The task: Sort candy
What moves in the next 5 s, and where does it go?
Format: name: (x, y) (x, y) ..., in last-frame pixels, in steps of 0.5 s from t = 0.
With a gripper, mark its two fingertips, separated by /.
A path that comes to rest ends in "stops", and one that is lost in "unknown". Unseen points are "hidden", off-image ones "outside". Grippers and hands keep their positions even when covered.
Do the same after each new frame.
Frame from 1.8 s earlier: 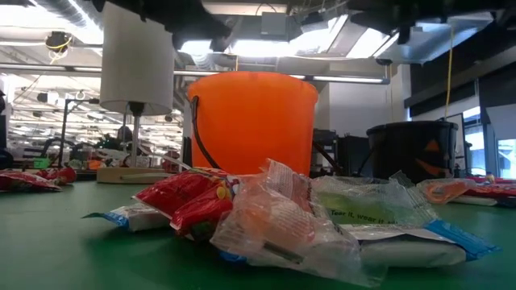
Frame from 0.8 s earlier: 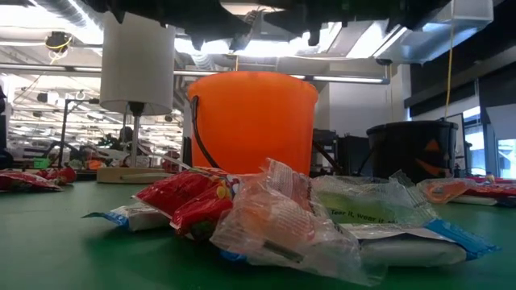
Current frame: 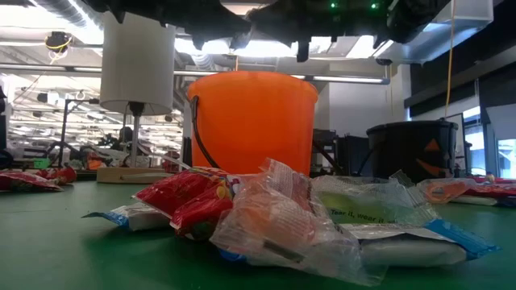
blue and white wrapped candy bar: (244, 30) (246, 26) (248, 22) (271, 22) (333, 41) (391, 73) (420, 92) hidden hidden hidden hidden
robot's left gripper: (248, 28)/(248, 27) (248, 28)/(248, 27) (248, 29)/(249, 24) (231, 12)/(233, 3) (219, 9)/outside (215, 32)/(215, 22) stops
robot's right gripper: (251, 14)/(253, 22) (252, 8)/(254, 16) (253, 10)/(254, 12) (270, 7)/(271, 8) (338, 14)/(339, 15) (396, 64)/(397, 65) (414, 78)/(419, 78) (404, 65)/(418, 67) (377, 61)/(383, 68) (370, 70)/(376, 76) (368, 66)/(373, 75)

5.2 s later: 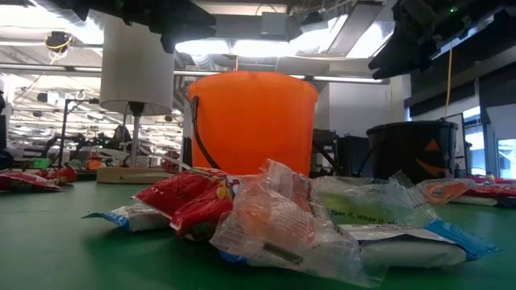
red candy packet: (489, 190) (489, 190) (489, 190) (489, 190) (489, 190) (489, 189) (465, 162) (407, 97) (350, 52) (300, 45) (277, 51)
blue and white wrapped candy bar: (474, 200) (474, 200) (474, 200) (474, 200) (474, 200) (465, 199) (450, 197) (446, 197) stops
orange candy in clear wrapper: (445, 190) (445, 190) (445, 190) (445, 190) (445, 190) (457, 192) (475, 194) stops
robot's right gripper: (369, 65)/(374, 76) (378, 65)/(381, 71) (391, 76)/(389, 87) (432, 123)/(428, 132) (474, 160)/(470, 163) (487, 196)/(487, 197) (483, 176)/(483, 176) (409, 83)/(409, 85) (344, 40)/(344, 42) (294, 32)/(294, 34) (272, 52)/(272, 54)

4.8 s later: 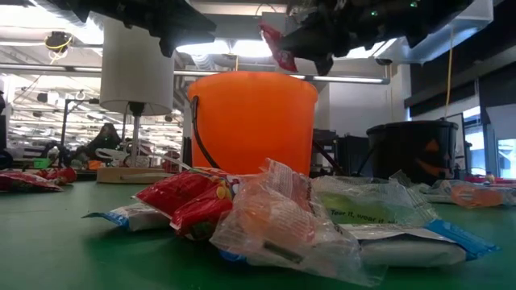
red candy packet: (278, 48) (274, 57) (270, 67) hidden hidden hidden hidden hidden hidden hidden hidden
candy in clear wrapper: (422, 190) (422, 190) (422, 190) (422, 190) (422, 190) (422, 190) (418, 182) (365, 128) (298, 63) hidden hidden
robot's left gripper: (215, 37)/(215, 28) (214, 38)/(215, 29) (214, 38)/(215, 29) (213, 41)/(214, 32) (214, 40)/(214, 31) (214, 39)/(215, 29) (214, 38)/(215, 29) (214, 37)/(215, 28) (214, 38)/(214, 29) (200, 47)/(200, 39) (186, 46)/(186, 39)
robot's right gripper: (278, 43)/(277, 46) (270, 61)/(270, 63) (270, 61)/(270, 63) (289, 54)/(287, 65) (390, 101)/(390, 105) (417, 174)/(426, 174) (419, 188)/(422, 188) (352, 97)/(352, 97) (284, 66)/(284, 66) (254, 95)/(255, 96) (273, 57)/(277, 63)

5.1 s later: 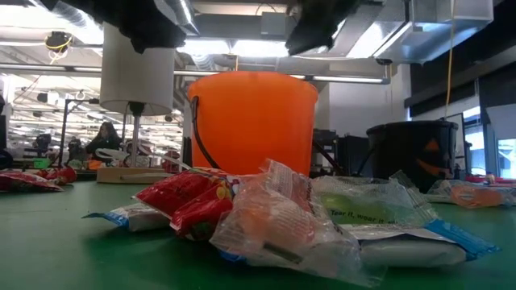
blue and white wrapped candy bar: (443, 197) (443, 197) (443, 197) (443, 197) (438, 197) (430, 191) (403, 123) (403, 90) hidden hidden hidden
robot's left gripper: (185, 44)/(185, 37) (189, 49)/(188, 42) (192, 30)/(192, 21) (192, 30)/(192, 21) (192, 28)/(193, 19) (193, 28)/(193, 19) (193, 27)/(193, 18) (193, 23)/(193, 13) (193, 20)/(193, 9) stops
robot's right gripper: (286, 46)/(289, 52) (385, 99)/(386, 104) (447, 166)/(448, 169) (428, 168)/(431, 173) (430, 204)/(436, 203) (432, 206)/(434, 205) (386, 118)/(387, 122) (384, 76)/(390, 80) (401, 99)/(410, 99) (373, 81)/(382, 91) (408, 117)/(410, 124)

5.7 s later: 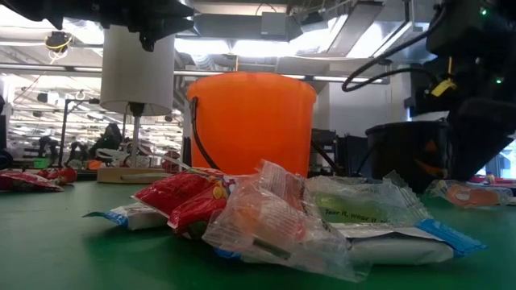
robot's right gripper: (452, 185)/(450, 183) (462, 194)/(460, 192) (462, 194)/(462, 193) (461, 195)/(462, 193) (464, 207)/(466, 204) (423, 171)/(423, 171) (378, 94)/(378, 94) (354, 140)/(358, 142) (349, 199)/(355, 199) (380, 206)/(383, 204) (396, 159)/(399, 160)

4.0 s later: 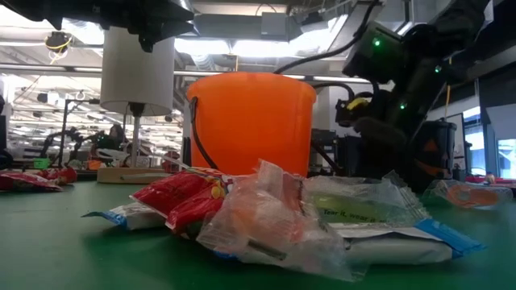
blue and white wrapped candy bar: hidden hidden hidden hidden hidden (383, 170) hidden hidden hidden hidden (352, 109)
orange candy in clear printed wrapper: (275, 226) (278, 226) (282, 227) (284, 227) (284, 227) (284, 227) (284, 227) (284, 227) (277, 238) (266, 255) (268, 268)
robot's left gripper: (193, 25)/(193, 16) (193, 26)/(193, 17) (193, 26)/(193, 17) (193, 27)/(193, 18) (193, 27)/(193, 18) (193, 28)/(193, 19) (192, 24)/(192, 14) (192, 18)/(190, 7) (192, 15)/(191, 2) stops
robot's right gripper: (349, 199)/(355, 199) (380, 206)/(383, 204) (396, 159)/(399, 160) (372, 172)/(382, 171) (380, 205)/(392, 200) (378, 166)/(380, 166) (370, 93)/(371, 94) (366, 142)/(374, 143) (368, 196)/(383, 190) (375, 199)/(381, 197) (348, 131)/(354, 134)

